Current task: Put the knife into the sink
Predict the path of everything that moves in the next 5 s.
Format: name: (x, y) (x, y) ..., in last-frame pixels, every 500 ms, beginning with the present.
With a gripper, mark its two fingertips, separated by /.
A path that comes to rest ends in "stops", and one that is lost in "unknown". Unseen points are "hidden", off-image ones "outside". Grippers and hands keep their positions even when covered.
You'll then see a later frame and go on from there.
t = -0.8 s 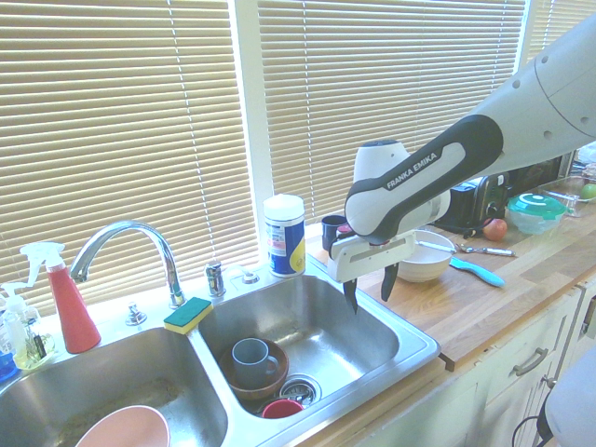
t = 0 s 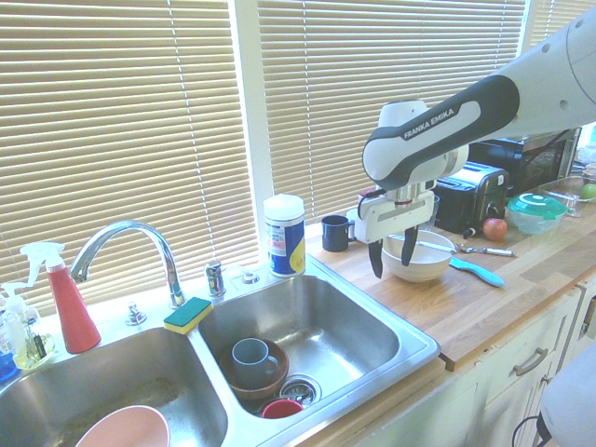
silver table knife: (418, 242) (418, 242) (418, 242) (418, 242) (418, 242) (418, 242) (415, 242) (384, 249) (349, 257) (326, 280) (316, 321)
robot gripper: (379, 277)/(405, 265) (404, 266)/(423, 253) (429, 255)/(440, 241) (436, 254)/(446, 242) (438, 256)/(446, 245) (439, 259)/(444, 248) (437, 256)/(442, 249) (403, 263)/(408, 257) (364, 271)/(370, 267) (337, 295)/(345, 292) (326, 338)/(333, 334)

